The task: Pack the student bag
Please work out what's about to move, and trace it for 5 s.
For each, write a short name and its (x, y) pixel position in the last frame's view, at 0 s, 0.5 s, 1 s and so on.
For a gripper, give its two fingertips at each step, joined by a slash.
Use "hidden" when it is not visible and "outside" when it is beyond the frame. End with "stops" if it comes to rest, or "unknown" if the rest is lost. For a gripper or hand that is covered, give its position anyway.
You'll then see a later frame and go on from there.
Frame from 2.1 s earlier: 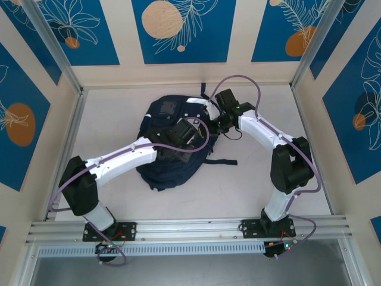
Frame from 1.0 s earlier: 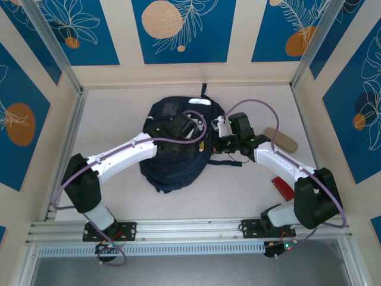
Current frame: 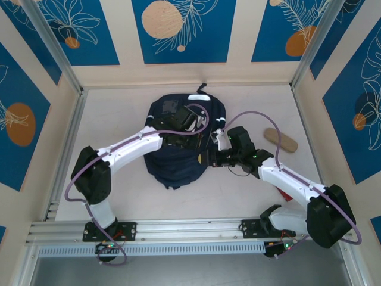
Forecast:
navy blue backpack: (183, 138) (183, 138) (183, 137) (183, 136) (183, 136) (184, 135) (188, 130) (189, 127) (190, 127) (194, 128) (196, 128)
robot's left gripper: (197, 143)/(197, 143) (197, 142)/(197, 142) (197, 141)/(197, 141) (196, 140)/(196, 140) (195, 138)/(195, 138) (189, 135)/(198, 136) (175, 137)/(188, 145) (185, 142)/(192, 149) (187, 141)/(187, 141) (184, 133)/(184, 133) (184, 133)/(184, 133)
robot's right gripper: (199, 159)/(202, 159) (202, 155)/(209, 155) (201, 158)/(204, 157) (200, 156)/(205, 156) (199, 155)/(200, 154) (200, 160)/(200, 160) (219, 145)/(219, 145) (219, 142)/(219, 142) (218, 144)/(218, 144) (207, 150)/(208, 150) (200, 152)/(205, 152)

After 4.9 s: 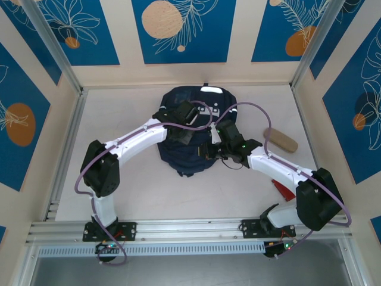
robot's left gripper: (183, 134)/(183, 134) (186, 134)/(186, 134) (185, 136)/(185, 136) (178, 133)/(188, 136) (186, 151)/(195, 152) (192, 150)/(198, 150) (193, 149)/(196, 149) (189, 151)/(189, 151) (180, 153)/(180, 153) (193, 155)/(193, 155) (184, 155)/(184, 155)
robot's right gripper: (199, 152)/(201, 151) (218, 139)/(226, 145) (215, 129)/(222, 137) (208, 127)/(210, 131) (203, 128)/(205, 131) (202, 129)/(203, 132) (202, 130)/(203, 132) (207, 133)/(208, 134) (212, 133)/(215, 139) (206, 139)/(209, 147) (213, 143)/(214, 144)

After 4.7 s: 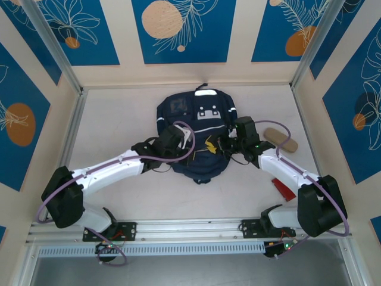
navy blue backpack: (197, 133) (197, 134) (197, 134) (196, 134) (187, 133) (178, 132) (170, 131) stops
robot's left gripper: (193, 154)/(193, 154) (175, 155)/(175, 155) (170, 148)/(170, 148) (159, 140)/(159, 140) (126, 151)/(140, 151) (121, 145)/(143, 142) (127, 147)/(148, 143) (128, 146)/(150, 143) stops
robot's right gripper: (206, 142)/(207, 145) (217, 144)/(217, 145) (220, 144)/(221, 145) (210, 142)/(210, 143) (199, 134)/(212, 142) (252, 143)/(267, 155) (267, 117)/(282, 131) (258, 120)/(273, 132) (267, 126)/(284, 138) (279, 129)/(294, 143) (274, 132)/(288, 144)

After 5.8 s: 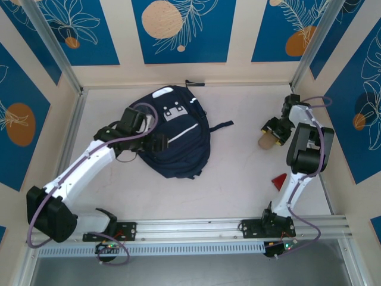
navy blue backpack: (170, 131) (170, 131) (170, 130) (172, 130) (179, 133) stops
tan glasses case: (271, 137) (252, 138) (239, 137) (226, 134) (200, 134) (184, 133) hidden hidden hidden hidden hidden
robot's left gripper: (145, 144)/(164, 144) (173, 143)/(183, 150) (178, 143)/(178, 143) (178, 122)/(178, 122) (187, 113)/(187, 113) (185, 109)/(185, 109) (196, 117)/(196, 117) (187, 125)/(203, 126) (163, 162)/(173, 164) (170, 161)/(174, 161) (172, 160)/(173, 160)
robot's right gripper: (265, 133)/(275, 141) (241, 131)/(252, 139) (234, 137)/(244, 143) (219, 134)/(229, 141) (190, 133)/(200, 140) (182, 128)/(194, 137) (216, 142)/(225, 150) (216, 144)/(229, 153) (206, 143)/(220, 152) (203, 141)/(216, 150) (202, 144)/(214, 151)

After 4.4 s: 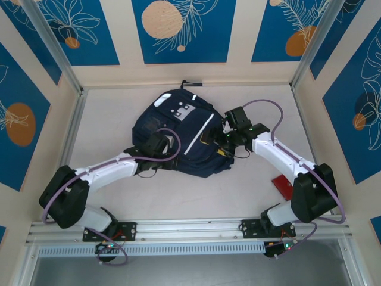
navy blue backpack: (182, 133) (182, 133) (182, 133) (177, 132) (172, 131) stops
robot's left gripper: (169, 160)/(174, 161) (171, 160)/(174, 160) (173, 161)/(173, 161) (178, 166)/(178, 166) (194, 163)/(196, 164) (173, 156)/(189, 156) (142, 155)/(161, 148) (149, 157)/(164, 150) (162, 159)/(174, 148) (167, 155)/(171, 151) (167, 154)/(169, 152)
robot's right gripper: (203, 141)/(216, 150) (202, 144)/(214, 151) (199, 143)/(206, 148) (195, 142)/(198, 144) (194, 138)/(198, 142) (204, 146)/(215, 149) (190, 164)/(199, 162) (195, 164)/(197, 163) (189, 164)/(190, 164) (191, 162)/(192, 162) (208, 145)/(208, 145)

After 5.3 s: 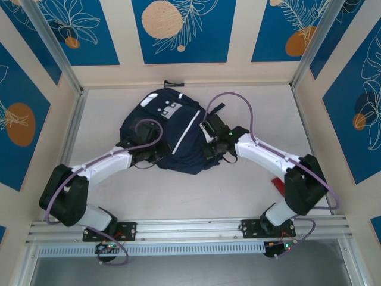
navy blue backpack: (172, 131) (186, 135) (185, 138) (185, 137) (184, 137) (183, 137) (180, 138) (178, 139) stops
robot's left gripper: (165, 152)/(168, 150) (157, 145)/(165, 141) (144, 156)/(152, 148) (156, 156)/(160, 150) (157, 155)/(157, 154) (153, 153)/(153, 153) (148, 155)/(148, 155) (147, 155)/(148, 154) (140, 152)/(151, 147) (147, 143)/(157, 138) (158, 135)/(168, 130)
robot's right gripper: (208, 150)/(208, 150) (194, 167)/(194, 167) (172, 160)/(172, 160) (171, 161)/(171, 161) (181, 163)/(181, 163) (206, 158)/(206, 157) (211, 143)/(211, 143) (211, 135)/(213, 135) (200, 131)/(214, 131) (189, 137)/(202, 137) (187, 139)/(200, 138)

